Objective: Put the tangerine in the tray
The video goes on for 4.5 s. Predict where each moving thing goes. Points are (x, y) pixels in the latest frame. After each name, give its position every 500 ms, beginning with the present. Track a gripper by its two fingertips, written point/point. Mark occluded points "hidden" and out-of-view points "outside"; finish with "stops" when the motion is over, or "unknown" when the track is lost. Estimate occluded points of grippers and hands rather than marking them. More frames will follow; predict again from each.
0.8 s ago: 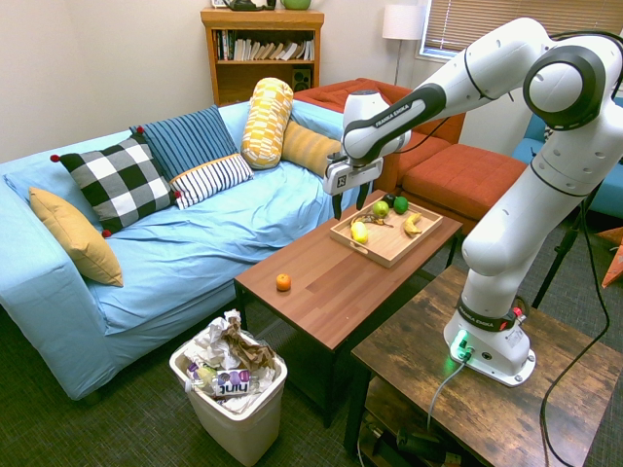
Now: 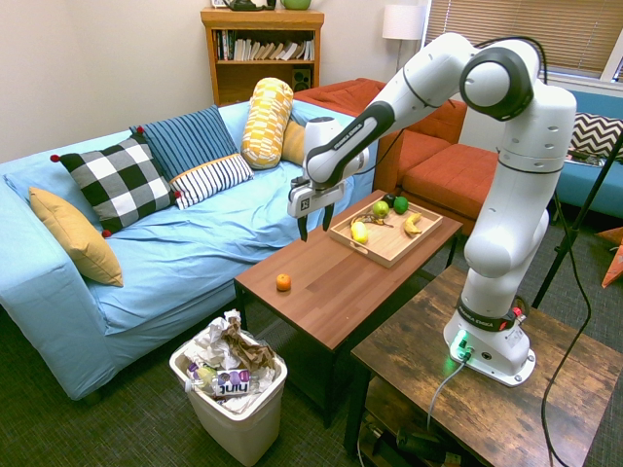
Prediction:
orange tangerine: (283, 282) (283, 282) (283, 282) (283, 282) (282, 279) (296, 252) (329, 231) (371, 229) (389, 230) (387, 235)
robot gripper: (304, 240)/(325, 230) (287, 263)/(308, 252) (272, 286)/(293, 274) (274, 287)/(292, 278) (275, 284)/(289, 276) (290, 255)/(302, 250) (323, 233)/(336, 231) (364, 230)/(378, 229) (383, 231)/(396, 231) (381, 235)/(394, 235)

